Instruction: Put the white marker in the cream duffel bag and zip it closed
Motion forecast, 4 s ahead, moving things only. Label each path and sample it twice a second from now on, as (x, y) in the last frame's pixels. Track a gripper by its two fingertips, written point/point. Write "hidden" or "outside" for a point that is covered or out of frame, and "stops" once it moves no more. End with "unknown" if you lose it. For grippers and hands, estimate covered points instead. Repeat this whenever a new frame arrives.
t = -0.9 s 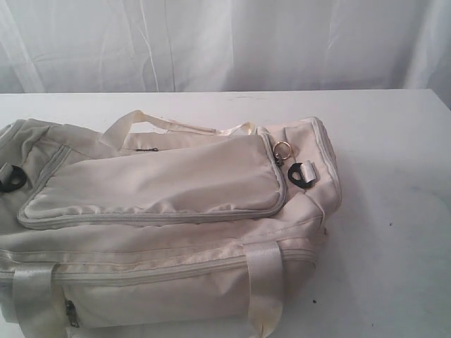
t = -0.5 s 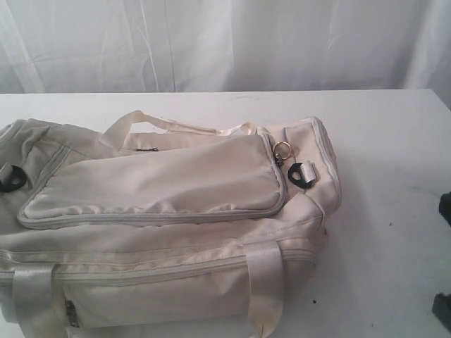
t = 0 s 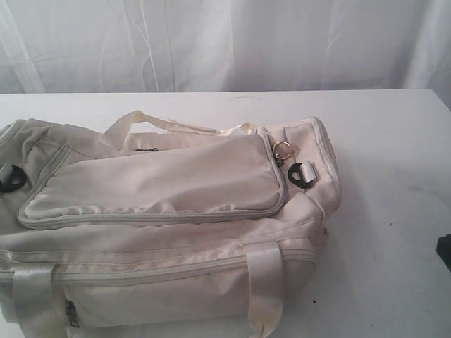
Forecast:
robot's right gripper: (443, 246)/(443, 246) outside (450, 256)/(450, 256) stops

